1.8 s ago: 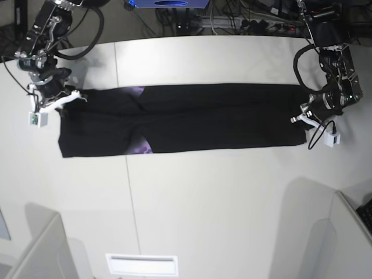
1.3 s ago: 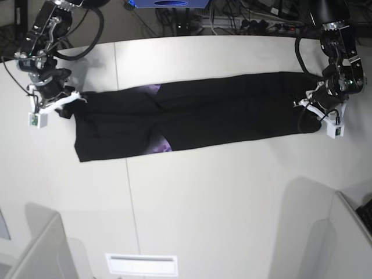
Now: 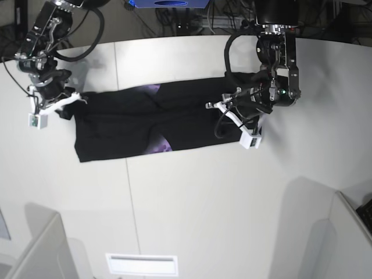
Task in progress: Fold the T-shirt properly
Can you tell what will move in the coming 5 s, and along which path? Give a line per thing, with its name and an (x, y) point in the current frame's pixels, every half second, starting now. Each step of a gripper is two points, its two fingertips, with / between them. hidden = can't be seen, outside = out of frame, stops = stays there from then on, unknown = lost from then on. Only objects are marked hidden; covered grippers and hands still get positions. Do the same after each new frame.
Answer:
robot's left gripper: (213, 121)/(212, 121) (198, 130)/(196, 130) (194, 135)/(192, 135) (185, 133)/(183, 133) (186, 134)/(184, 134) (194, 134)/(175, 135) (166, 142)/(147, 143) (282, 135)/(282, 135) (308, 105)/(308, 105) (302, 100)/(302, 100) (265, 99)/(265, 99)
robot's right gripper: (67, 122)/(67, 122) (67, 122)/(67, 122) (66, 125)/(66, 125) (66, 125)/(66, 125) (67, 125)/(67, 125) (67, 126)/(67, 126) (66, 127)/(66, 127) (72, 159)/(55, 151) (74, 150)/(60, 141) (78, 143)/(69, 133) (91, 135)/(81, 126)

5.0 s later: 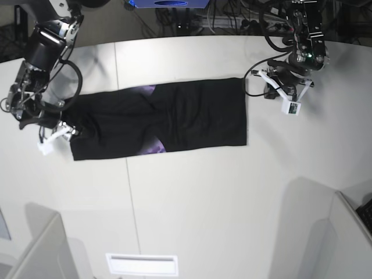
black T-shirt with orange and purple print: (159, 119) (160, 119) (160, 119) (163, 118) (170, 118) (181, 119) (195, 119) (205, 117) (209, 115) (211, 114) (212, 113)
robot's left gripper: (265, 99)/(265, 99) (263, 104)/(263, 104) (255, 107)/(255, 107) (235, 115)/(235, 115) (255, 116)/(255, 116) (296, 107)/(296, 107) (306, 98)/(306, 98) (329, 95)/(329, 95) (341, 87)/(341, 87) stops
robot's right gripper: (91, 135)/(81, 126) (104, 134)/(93, 127) (101, 131)/(94, 127) (94, 131)/(92, 130) (108, 141)/(106, 141) (140, 146)/(138, 146) (179, 148)/(176, 148) (208, 144)/(205, 144) (223, 130)/(220, 130) (220, 124)/(217, 125) (225, 120)/(222, 120)

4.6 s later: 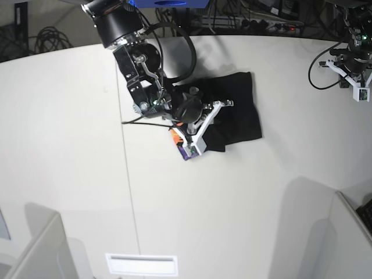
robot's left gripper: (340, 87)/(340, 87) (340, 87)/(340, 87) (339, 86)/(338, 86) (339, 86)/(338, 86) (339, 86)/(338, 86) (339, 86)/(339, 86) (338, 86)/(338, 86) (322, 83)/(322, 83) (315, 91)/(300, 91) (290, 97)/(263, 97) (260, 109)/(236, 112)
robot's right gripper: (219, 123)/(217, 123) (225, 123)/(222, 124) (223, 120)/(217, 120) (228, 122)/(212, 124) (233, 127)/(214, 129) (250, 112)/(231, 118) (265, 99)/(247, 108) (243, 132)/(235, 136) (163, 140)/(162, 140) (158, 138)/(158, 138) (155, 137)/(155, 137)

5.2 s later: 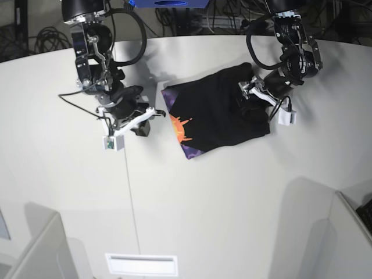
black T-shirt with orange and purple print: (216, 110) (208, 105) (196, 102) (186, 95) (181, 96) (179, 99) (179, 102) stops
robot's left gripper: (252, 110)/(232, 114) (230, 113)/(226, 111) (212, 127)/(210, 122) (190, 126)/(192, 121) (172, 125)/(173, 120) (172, 129)/(174, 123) (161, 173)/(166, 139) (205, 205)/(205, 205) (253, 153)/(253, 153) (268, 85)/(268, 85) (276, 33)/(276, 33)
robot's right gripper: (145, 138)/(145, 138) (98, 126)/(98, 126) (68, 100)/(68, 100) (70, 81)/(70, 81) (71, 79)/(71, 79) (72, 81)/(71, 81) (72, 80)/(72, 80) (73, 83)/(73, 83) (66, 80)/(66, 80) (60, 56)/(60, 56) (73, 1)/(73, 1)

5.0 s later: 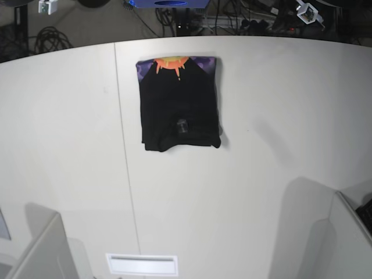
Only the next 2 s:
robot's left gripper: (276, 33)/(276, 33) (262, 2)/(262, 2) (245, 17)/(245, 17) (255, 18)/(255, 18) (252, 14)/(252, 14)
robot's right gripper: (73, 1)/(73, 1) outside outside (114, 6)/(114, 6) (121, 11)/(120, 11)

